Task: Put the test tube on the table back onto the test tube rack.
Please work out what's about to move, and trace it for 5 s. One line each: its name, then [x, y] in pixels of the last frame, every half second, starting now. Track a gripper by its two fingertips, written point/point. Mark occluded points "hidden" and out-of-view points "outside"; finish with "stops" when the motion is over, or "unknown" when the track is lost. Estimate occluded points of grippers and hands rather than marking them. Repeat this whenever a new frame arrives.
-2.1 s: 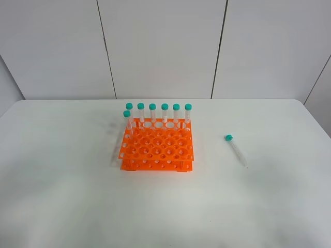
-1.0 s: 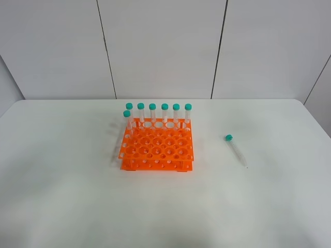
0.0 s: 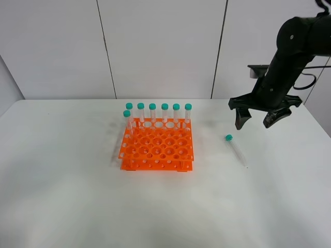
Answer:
clear test tube with green cap: [237, 150] [237, 150] [237, 150] [237, 150] [237, 150] [237, 150] [237, 150] [237, 150] [236, 151] [236, 151] [237, 133]
right gripper: [238, 129]/[266, 128] [234, 141]/[260, 139] [229, 152]/[254, 150] [227, 157]/[251, 154] [227, 156]/[251, 154] [226, 156]/[250, 154] [226, 160]/[250, 157] [227, 162]/[249, 160] [232, 161]/[242, 160] [234, 160]/[241, 159] [238, 144]/[244, 142]

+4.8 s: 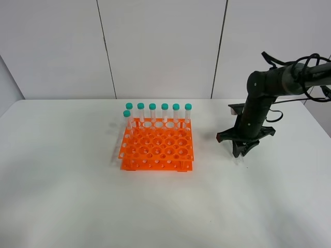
clear test tube with green cap: [236, 147] [238, 113] [213, 90] [174, 107] [166, 114] [182, 114] [206, 114] [211, 117] [214, 119] stops
right gripper: [236, 157]/[243, 156] [241, 124]/[247, 122] [214, 104]/[218, 101] [177, 129]/[181, 125] [168, 137]/[174, 132] [181, 133]/[190, 126] [201, 132]/[213, 123] [207, 135]/[218, 126] [209, 138]/[221, 129] stops

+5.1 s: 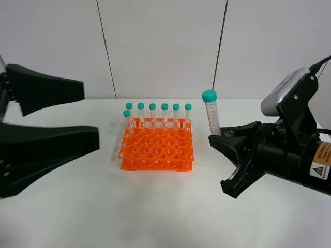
clear test tube with green cap: [214, 121] [214, 121] [213, 121] [213, 121] [212, 118] [212, 117] [213, 117] [210, 115] [208, 113] [209, 114] [210, 118]
left gripper: [98, 138]/[83, 91] [173, 102]/[152, 70] [202, 104]/[181, 78] [231, 106]/[209, 85] [231, 100]/[218, 88] [229, 97]/[220, 89] [229, 97]/[221, 89] [227, 96]/[219, 88] [224, 95]/[217, 87] [225, 95]/[217, 87] [227, 98]/[218, 90]
right gripper: [209, 140]/[221, 131] [209, 140]/[221, 131] [209, 140]/[221, 131] [209, 140]/[221, 131] [208, 137]/[220, 128] [205, 137]/[221, 124] [202, 146]/[224, 124] [217, 162]/[240, 136] [255, 160]/[269, 140] [294, 134]/[292, 125] [309, 148]/[308, 140]

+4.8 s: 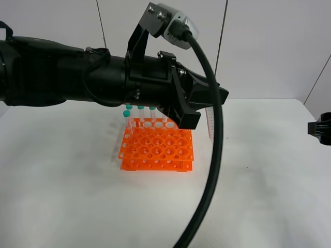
clear test tube with green cap: [211, 117] [209, 120] [209, 120] [209, 121] [209, 121] [209, 121] [210, 122] [210, 123] [209, 126] [209, 127] [201, 121]
left gripper: [227, 97]/[219, 89] [226, 101]/[218, 92] [226, 101]/[218, 92] [227, 102]/[218, 93] [227, 102]/[219, 93] [227, 102]/[219, 93] [227, 103]/[219, 93] [227, 104]/[219, 95] [226, 108]/[218, 98] [226, 109]/[218, 99] [218, 103]/[210, 94]
right gripper: [309, 131]/[308, 126] [308, 183]/[307, 169] [319, 203]/[318, 187] [328, 220]/[326, 202] outside outside outside outside outside outside outside

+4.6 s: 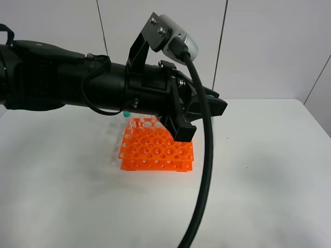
clear test tube with green cap: [209, 127] [199, 119] [189, 111] [177, 106] [162, 105] [147, 103] [144, 107] [143, 111] [142, 114] [141, 117] [141, 118]
left gripper: [226, 109]/[218, 99] [216, 102]/[208, 92] [206, 96]/[198, 86] [192, 92]/[186, 83] [174, 92]/[171, 84] [155, 92]/[155, 85] [152, 95]/[152, 88] [150, 99]/[151, 92] [148, 102]/[149, 95] [147, 104]/[148, 98] [147, 106]/[148, 99]

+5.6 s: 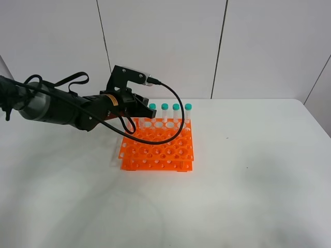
clear test tube with green cap: [142, 119] [142, 124] [142, 128] [141, 129] [141, 130] [140, 130] [140, 130] [140, 129] [139, 129] stops
left gripper: [147, 107]/[148, 101] [146, 112]/[147, 105] [146, 117]/[146, 110] [145, 118]/[146, 112] [145, 119]/[145, 113] [144, 120]/[144, 113] [143, 120]/[144, 114] [143, 119]/[144, 113] [143, 118]/[144, 112] stops

